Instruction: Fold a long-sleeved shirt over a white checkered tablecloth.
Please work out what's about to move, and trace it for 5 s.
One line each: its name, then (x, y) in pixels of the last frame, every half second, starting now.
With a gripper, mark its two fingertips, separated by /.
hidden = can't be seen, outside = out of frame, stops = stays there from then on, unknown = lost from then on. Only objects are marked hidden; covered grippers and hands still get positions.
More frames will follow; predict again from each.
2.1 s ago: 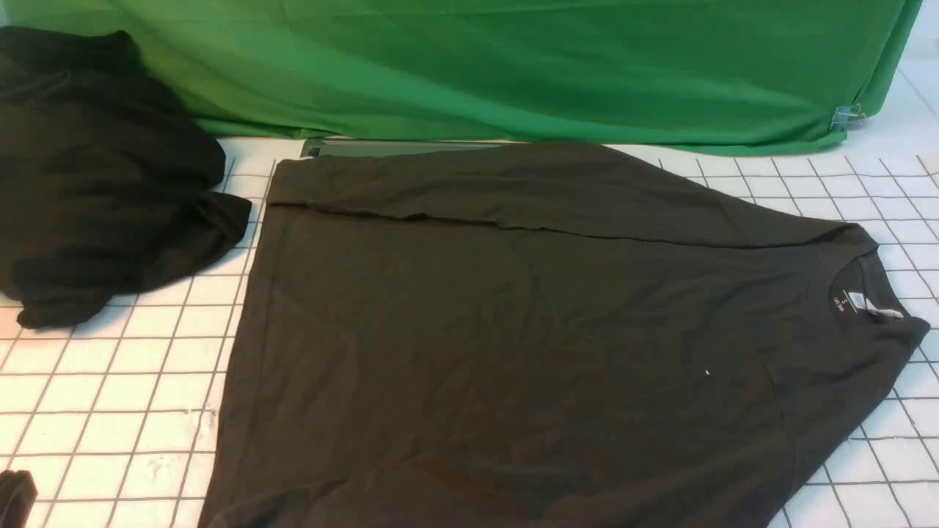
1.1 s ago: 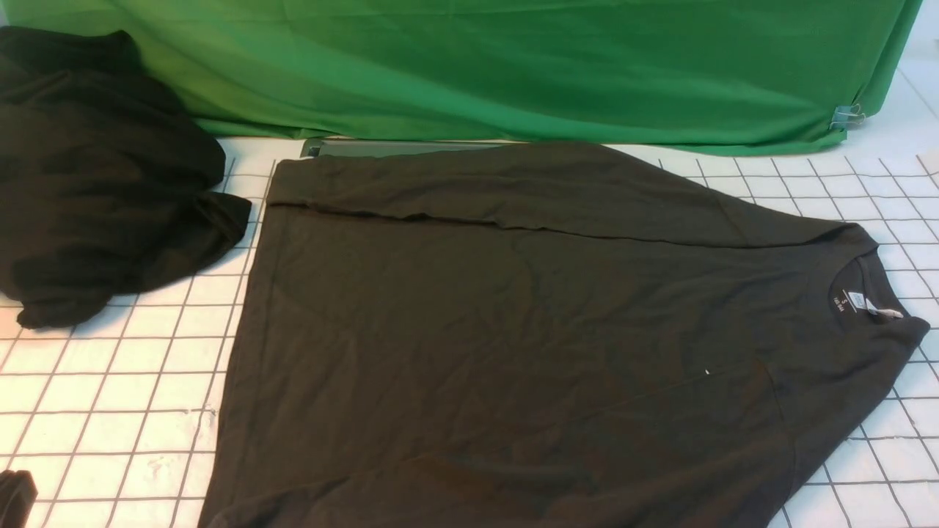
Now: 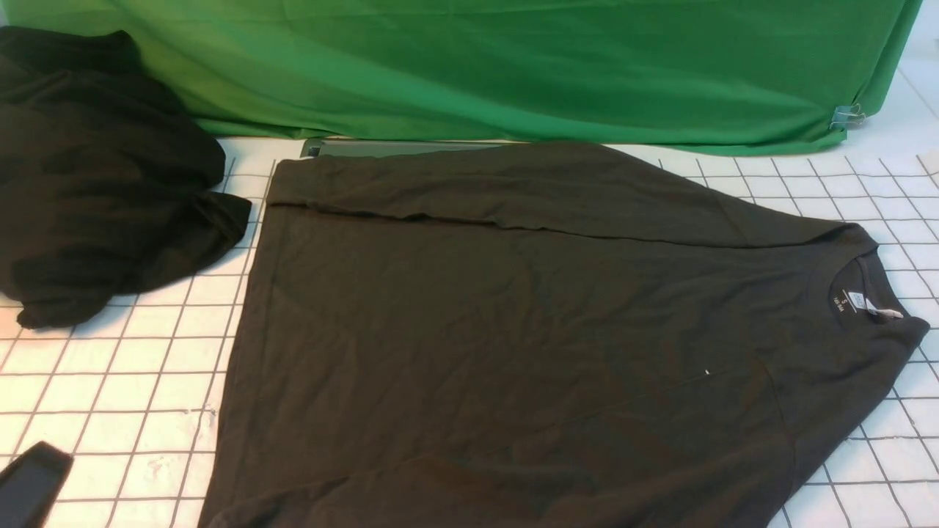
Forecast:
dark long-sleeved shirt: (536, 349) (536, 349) (536, 349) (536, 349) (536, 349) (525, 348) (514, 336) stops
robot's left gripper: (49, 461)/(50, 460) (26, 422)/(26, 422) (107, 436)/(108, 435) outside outside (164, 497)/(166, 497) (146, 112)/(148, 111) (237, 181)/(239, 180) (229, 219)/(252, 212) (288, 164)/(311, 148) (323, 206)/(339, 186)

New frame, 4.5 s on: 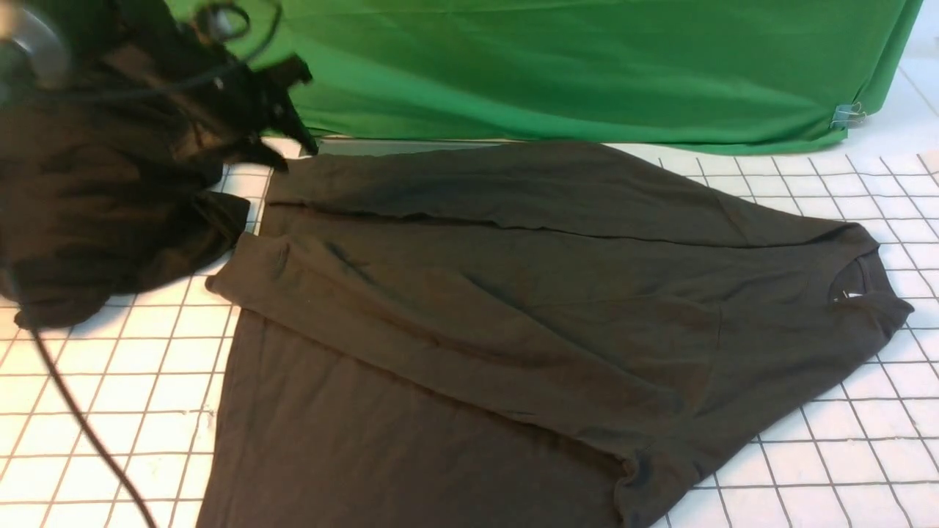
robot's left gripper: (288, 164)/(311, 148) (323, 206)/(339, 186) (326, 205)/(327, 204) (311, 171)/(311, 171) (288, 370)/(306, 365) (180, 483)/(250, 472) outside outside outside outside outside
robot's right gripper: outside outside outside outside outside outside outside outside (782, 527)/(827, 484) outside/(648, 472) (621, 526)/(632, 473)

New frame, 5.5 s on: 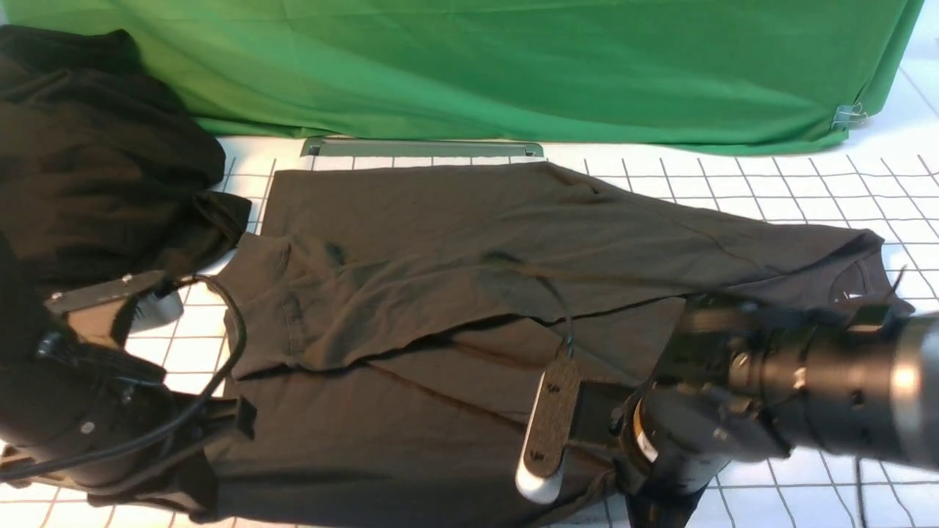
dark long-sleeved shirt: (516, 339) (546, 378) (555, 334) (548, 315) (542, 295) stops
robot's left gripper: (201, 495)/(204, 495) outside (240, 290)/(242, 289) (305, 178)/(307, 177) (284, 193)/(286, 192) (293, 194)/(302, 188) (254, 89)/(297, 68) (279, 81)/(279, 81) (289, 103)/(289, 103) stops
robot's right gripper: (637, 490)/(638, 486) outside (645, 316)/(647, 314) (632, 230)/(635, 229) (607, 199)/(614, 195) (593, 201)/(612, 189) (682, 145)/(701, 136) (921, 268)/(937, 267) (891, 344)/(933, 347) (928, 318)/(931, 318) (923, 322)/outside

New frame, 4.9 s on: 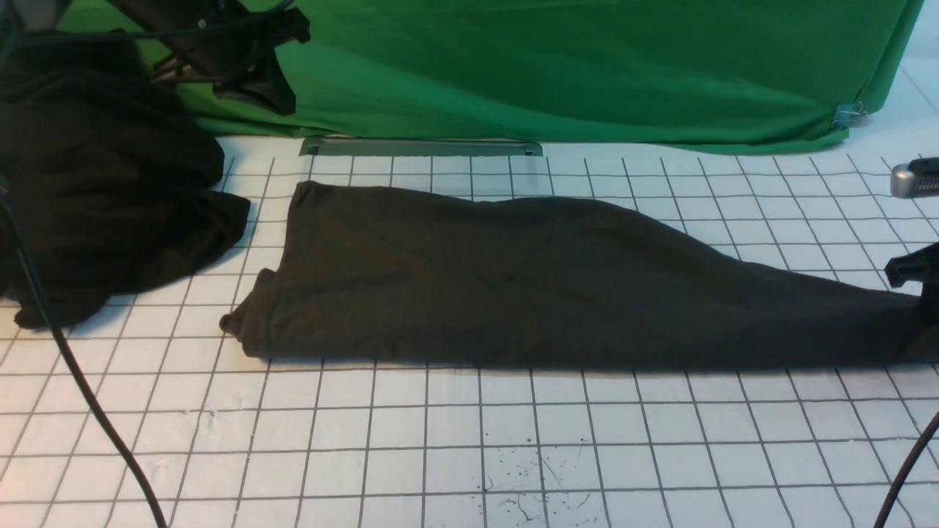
dark long-sleeved shirt: (546, 289) (546, 289) (546, 289) (619, 298) (631, 295) (584, 291) (560, 294) stops
robot's left gripper: (289, 103)/(289, 103) (289, 104)/(289, 103) (289, 104)/(289, 104) (292, 59)/(292, 59) (304, 74)/(304, 74) (320, 91)/(321, 91) (317, 93)/(318, 93) (335, 105)/(335, 105) (450, 248)/(450, 248) (410, 203)/(410, 203) (362, 352)/(373, 351)
robot's right gripper: (931, 314)/outside outside (902, 340)/outside outside outside (525, 171)/(531, 172) (412, 223)/(456, 224) (705, 198)/(714, 197) (746, 349)/(746, 349) (748, 364)/(749, 364) (703, 398)/(733, 394)

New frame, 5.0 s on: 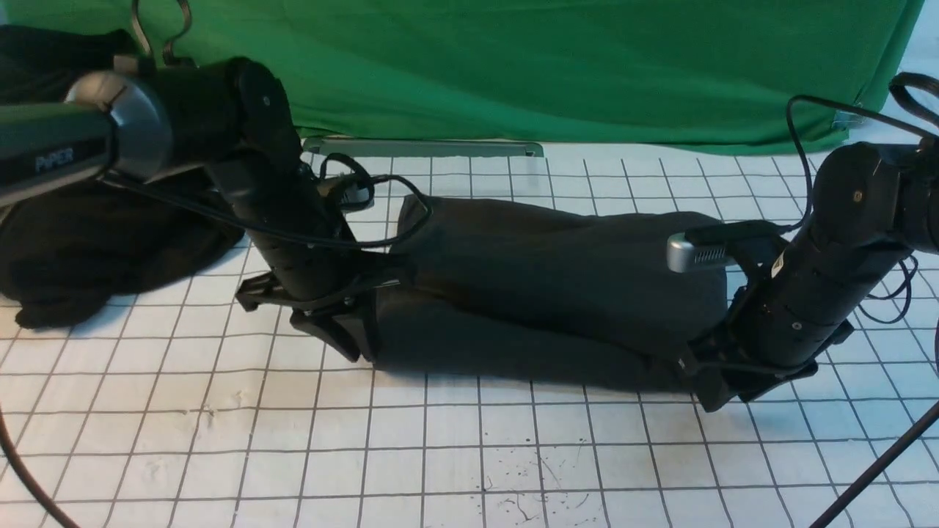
dark long-sleeved shirt: (558, 296) (558, 295) (570, 316) (586, 386) (589, 402) stops
robot's left gripper: (362, 352)/(373, 351) (378, 368)/(421, 357) (405, 347)/(408, 346) (412, 492)/(415, 492) (412, 490)/(426, 490) (366, 409)/(418, 411) (371, 391)/(416, 393) (376, 381)/(420, 382) (383, 369)/(418, 369) (393, 365)/(393, 365) (386, 365)/(386, 365)
robot's right gripper: (703, 398)/(733, 394) (689, 380)/(713, 376) (729, 394)/(734, 392) (773, 498)/(779, 496) (756, 490)/(787, 482) (858, 407)/(876, 401) outside outside outside outside outside

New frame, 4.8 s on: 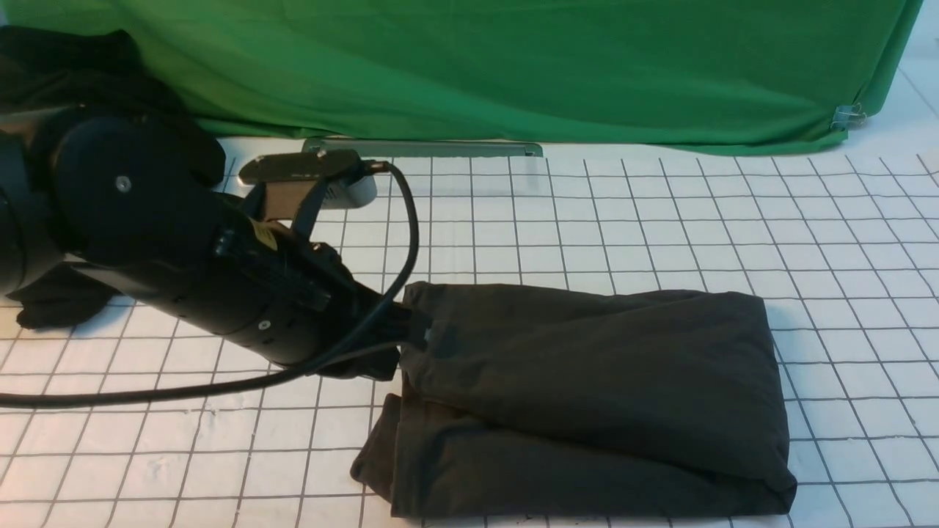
robot's left gripper: (389, 365)/(389, 365) (389, 352)/(389, 352) (373, 350)/(373, 350) (278, 321)/(279, 321) (60, 265)/(61, 265) outside outside (86, 421)/(86, 422) outside (1, 481)/(1, 481) (1, 481)/(2, 481)

